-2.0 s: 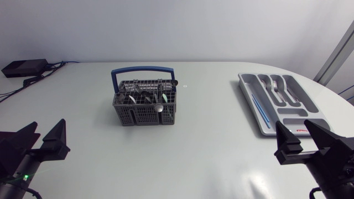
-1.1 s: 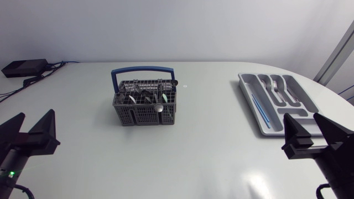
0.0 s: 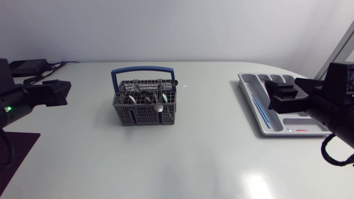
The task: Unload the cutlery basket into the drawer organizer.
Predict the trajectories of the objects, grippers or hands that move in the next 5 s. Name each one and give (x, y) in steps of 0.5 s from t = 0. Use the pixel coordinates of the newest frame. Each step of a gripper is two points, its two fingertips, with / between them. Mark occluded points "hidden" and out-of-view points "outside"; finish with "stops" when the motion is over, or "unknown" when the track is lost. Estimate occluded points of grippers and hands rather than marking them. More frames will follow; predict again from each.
robot's left gripper: (44, 91)/(74, 88) (69, 90)/(96, 92) (92, 84)/(117, 93) (111, 91)/(133, 101) (122, 94)/(142, 103) (124, 92)/(142, 101) (119, 86)/(137, 93) (116, 85)/(134, 93) (113, 89)/(130, 98) (112, 92)/(129, 100) (113, 94)/(129, 102)
robot's right gripper: (263, 83)/(295, 82) (248, 86)/(279, 83) (227, 98)/(253, 91) (215, 104)/(237, 95) (191, 105)/(212, 94) (176, 101)/(198, 94) (163, 97)/(186, 90) (149, 101)/(173, 94) (145, 105)/(167, 98) (147, 105)/(163, 100) (152, 101)/(160, 98)

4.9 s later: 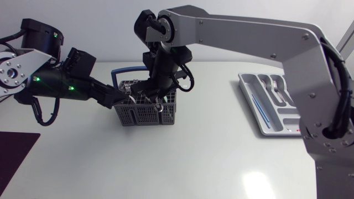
small metal spoon: (158, 107) (159, 107) (161, 107) (163, 107) (164, 106) (166, 104) (166, 101) (173, 102) (205, 92) (228, 97) (251, 102)
robot's left gripper: (113, 94)/(129, 102) (113, 95)/(130, 103) (113, 96)/(130, 104) (113, 96)/(130, 105) (114, 98)/(130, 106) (114, 98)/(130, 107) (114, 99)/(130, 108) (113, 99)/(129, 108) (116, 101)/(132, 111) (119, 102)/(135, 112) (119, 102)/(135, 113)
robot's right gripper: (152, 102)/(161, 99) (153, 102)/(161, 99) (154, 104)/(162, 101) (158, 104)/(161, 103) (159, 103)/(160, 102) (160, 102)/(161, 102) (161, 101)/(162, 100) (168, 102)/(169, 101) (197, 89)/(198, 89) (221, 91)/(222, 91) (243, 98)/(244, 98)

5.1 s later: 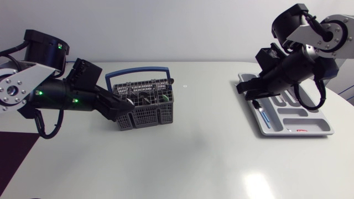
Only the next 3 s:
small metal spoon: (256, 103) (265, 113) (275, 123) (291, 124) (307, 125) (313, 142) (315, 159)
robot's right gripper: (246, 100)/(247, 100) (249, 105)/(250, 105) (269, 121)/(270, 121) (293, 124)/(295, 124) (309, 127)/(311, 128) (306, 128)/(311, 131) (311, 117)/(315, 119)

